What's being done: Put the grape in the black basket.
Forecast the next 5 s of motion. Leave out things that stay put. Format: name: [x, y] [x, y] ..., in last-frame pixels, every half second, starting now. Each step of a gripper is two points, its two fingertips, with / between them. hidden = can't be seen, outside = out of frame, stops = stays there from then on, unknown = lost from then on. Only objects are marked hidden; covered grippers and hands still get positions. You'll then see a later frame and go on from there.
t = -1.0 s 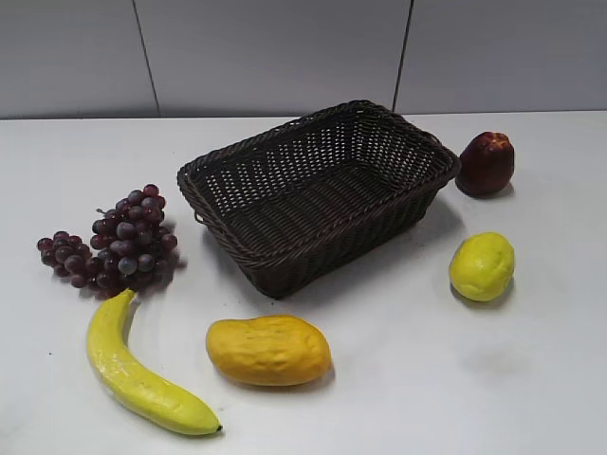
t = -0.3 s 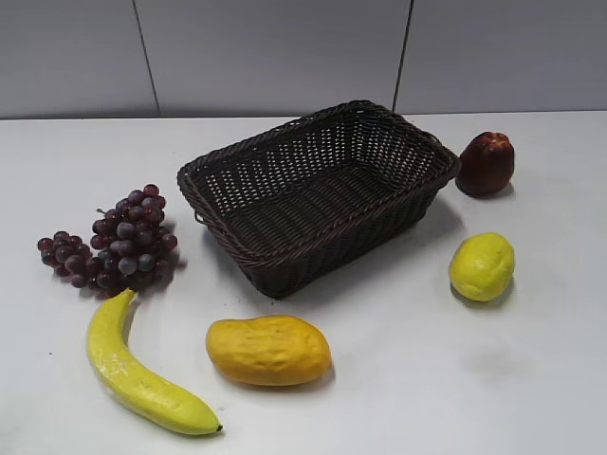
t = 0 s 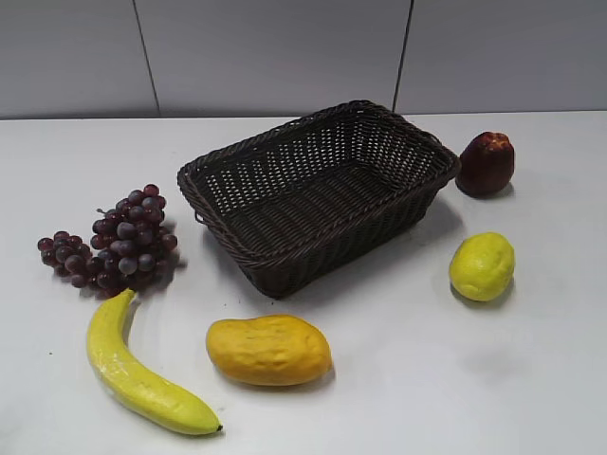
bunch of purple grapes: [116, 246] [116, 246] [116, 246] [116, 246] [115, 246] [114, 248] [112, 249] [93, 163] [74, 76] [170, 95] [265, 114]
robot's left gripper: outside outside outside [57, 207]/[107, 224] [105, 211]/[150, 227] [119, 248]/[161, 264] [143, 248]/[157, 253] [111, 181]/[124, 188] [87, 40]/[102, 49] outside outside/[318, 9]

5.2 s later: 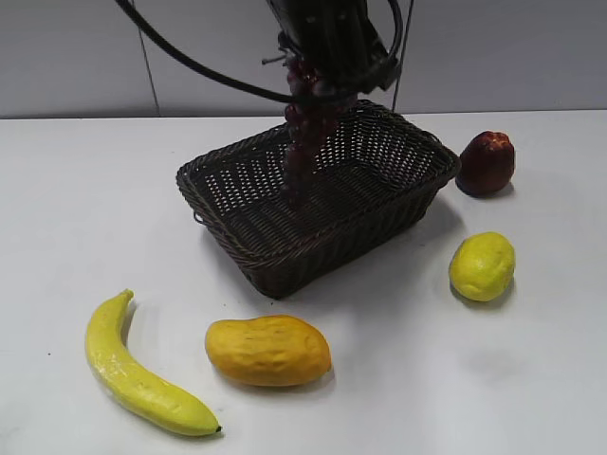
bunch of purple grapes: [311, 123] [332, 184] [334, 193] stops
robot's left gripper: [336, 67]/[348, 79] [351, 160]/[361, 170] [328, 170]/[360, 199] [308, 127]/[348, 159] [141, 5]/[191, 26] outside/[13, 15] outside outside stops

